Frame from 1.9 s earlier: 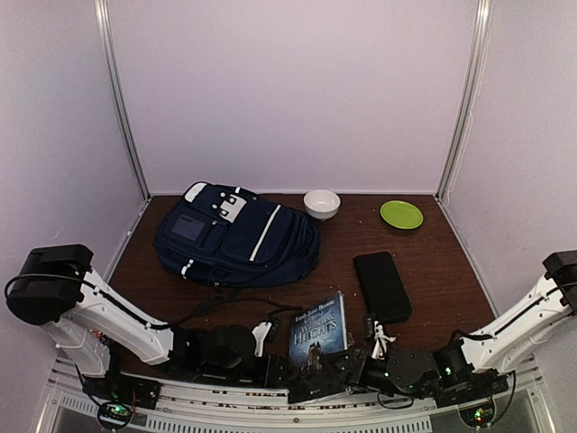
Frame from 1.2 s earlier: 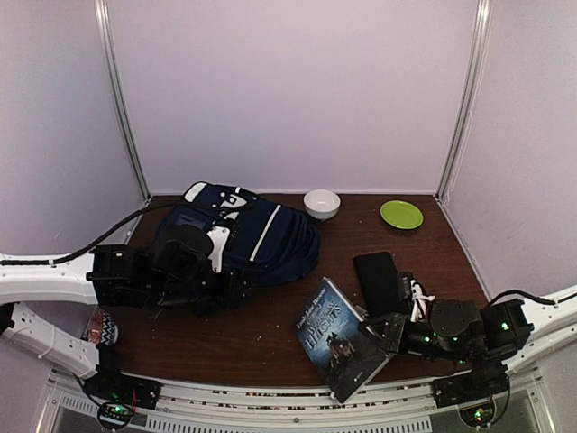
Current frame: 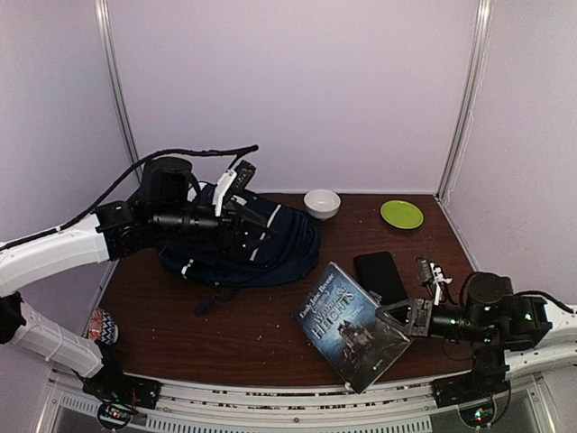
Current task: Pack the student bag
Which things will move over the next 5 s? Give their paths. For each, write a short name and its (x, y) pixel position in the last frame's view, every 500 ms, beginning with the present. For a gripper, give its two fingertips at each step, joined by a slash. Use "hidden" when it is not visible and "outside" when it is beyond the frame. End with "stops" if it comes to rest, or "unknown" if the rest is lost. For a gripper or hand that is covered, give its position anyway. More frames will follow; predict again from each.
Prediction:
Wuthering Heights book: (352, 326) (332, 321) (324, 324) (320, 319) (313, 310) (306, 304) (303, 293) (301, 260) (304, 256) (336, 257) (388, 257)
robot's left gripper: (264, 222)/(279, 240) (284, 251)/(279, 268) (289, 261)/(281, 279) (278, 251)/(270, 269) (275, 248)/(260, 267) (272, 270)/(266, 276) (267, 262)/(262, 268) (255, 228)/(250, 232) (256, 223)/(250, 227) (245, 200)/(250, 210) (239, 215)/(264, 233)
robot's right gripper: (378, 312)/(380, 312) (365, 305)/(366, 305) (358, 309)/(359, 308) (359, 301)/(359, 300) (350, 299)/(350, 298) (343, 290)/(343, 289) (384, 261)/(372, 258) (384, 270)/(377, 268) (358, 271)/(358, 268) (370, 266)/(372, 266) (405, 259)/(411, 260)

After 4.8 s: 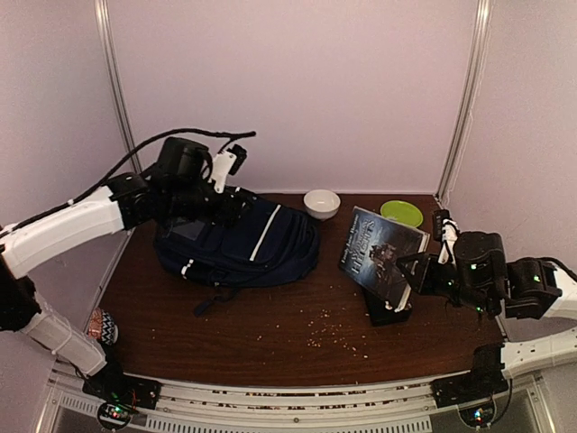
Wuthering Heights book: (383, 258) (398, 254) (396, 257) (387, 260) (378, 263) (349, 250) (307, 267) (253, 268) (236, 267) stops
navy blue backpack: (236, 237) (236, 237) (236, 237) (236, 237) (235, 237) (234, 235) (237, 246) (236, 250) stops
robot's left gripper: (230, 196)/(258, 211) (254, 222)/(278, 244) (261, 233)/(283, 257) (262, 237)/(283, 261) (265, 240)/(265, 240) (237, 212)/(237, 212) (231, 218)/(231, 218) (226, 224)/(226, 224) (224, 226)/(224, 227) (223, 224)/(223, 224) (235, 232)/(235, 232)
robot's right gripper: (399, 261)/(405, 262) (414, 257)/(420, 259) (412, 259)/(417, 261) (408, 263)/(413, 264) (397, 265)/(402, 266) (375, 252)/(379, 255) (329, 267)/(333, 271) (268, 255)/(272, 260) (243, 250)/(258, 266) (262, 229)/(287, 251) (378, 252)/(408, 265)

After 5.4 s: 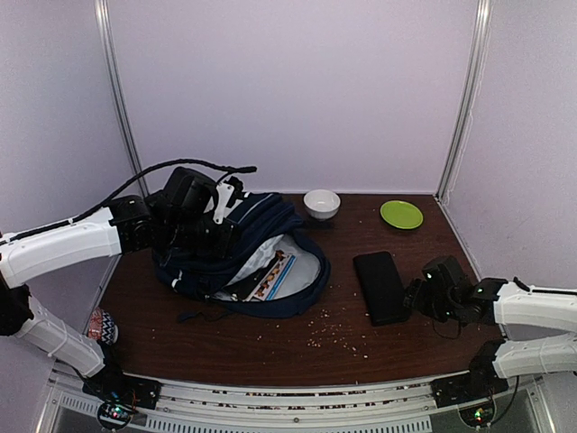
black pencil case: (382, 288) (375, 287) (368, 287) (361, 283) (344, 264) (304, 271) (267, 264) (269, 254) (273, 246) (274, 250) hidden
robot's left gripper: (237, 234)/(237, 234) (237, 234)/(237, 234) (231, 229)/(231, 229) (229, 219)/(229, 219) (229, 217)/(229, 217) (230, 216)/(230, 216) (223, 220)/(223, 220) (221, 225)/(221, 225) (225, 225)/(225, 225) (230, 226)/(231, 226) (233, 232)/(234, 232)
robot's right gripper: (404, 293)/(426, 303) (401, 298)/(405, 301) (403, 290)/(403, 290) (381, 280)/(381, 280) (371, 259)/(371, 259) (325, 267)/(326, 267) (284, 255)/(284, 255) (282, 224)/(283, 225) (291, 217)/(309, 228) (271, 262)/(282, 269) (279, 230)/(290, 239)

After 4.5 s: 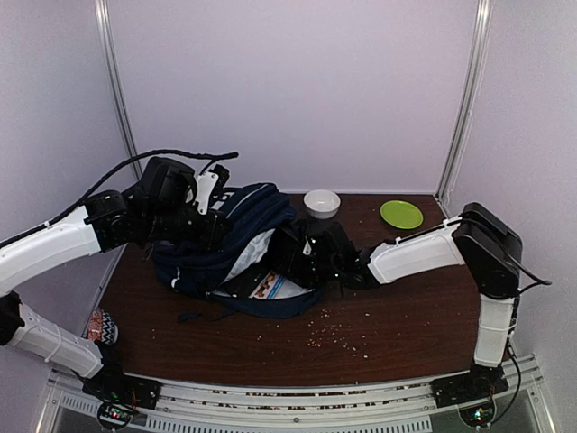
navy blue backpack: (238, 252) (240, 254) (241, 256) (242, 256) (242, 255) (243, 252) (243, 251) (241, 249) (246, 248) stops
robot's left gripper: (230, 226)/(231, 226) (234, 232)/(234, 232) (221, 222)/(250, 231) (171, 261)/(202, 258) (174, 287)/(197, 269) (183, 303)/(201, 281) (200, 287)/(200, 287) (199, 276)/(199, 276) (205, 276)/(205, 276) (211, 274)/(211, 274) (210, 273)/(210, 273)
robot's right gripper: (272, 264)/(282, 270) (279, 231)/(292, 240) (307, 239)/(326, 250) (297, 276)/(317, 285) (308, 287)/(312, 289) (317, 275)/(318, 276) (314, 253)/(331, 258) (257, 283)/(274, 281) (227, 297)/(245, 294) (228, 298)/(246, 298) (227, 289)/(234, 290)

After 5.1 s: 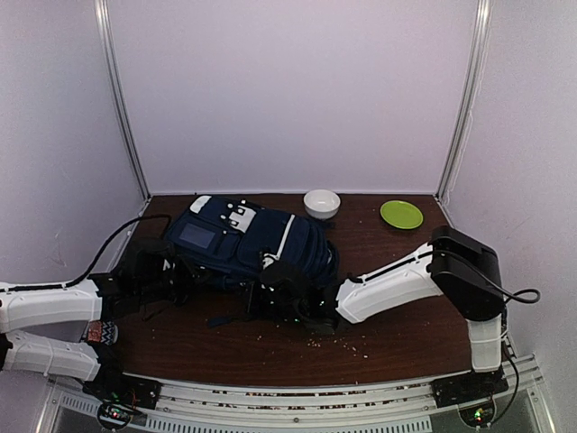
robot's right gripper: (238, 291)/(244, 292) (270, 283)/(283, 285) (255, 285)/(270, 287) (259, 291)/(268, 291) (264, 293)/(264, 293) (262, 294)/(275, 294) (258, 287)/(271, 286) (248, 286)/(260, 286) (250, 287)/(257, 288) (251, 287)/(257, 287) (262, 286)/(263, 286)

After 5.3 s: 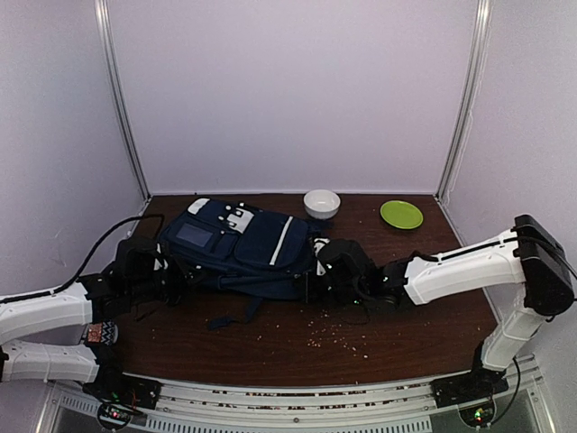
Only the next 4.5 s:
navy blue backpack: (243, 249) (244, 255) (257, 252) (267, 249) (265, 250) (265, 250) (265, 250) (265, 251) (264, 252) (260, 256)
robot's left gripper: (204, 273)/(204, 273) (195, 274)/(195, 274) (212, 265)/(212, 265) (200, 253)/(214, 237) (197, 281)/(215, 262) (255, 301)/(278, 281) (274, 305)/(293, 287) (281, 299)/(286, 294) (276, 295)/(276, 295) (254, 297)/(254, 297)
robot's right gripper: (297, 282)/(298, 282) (327, 284)/(328, 284) (330, 292)/(331, 292) (316, 301)/(317, 300) (307, 300)/(308, 300) (307, 304)/(308, 303) (309, 304)/(309, 304) (308, 311)/(308, 311) (314, 307)/(314, 307) (326, 299)/(327, 299)

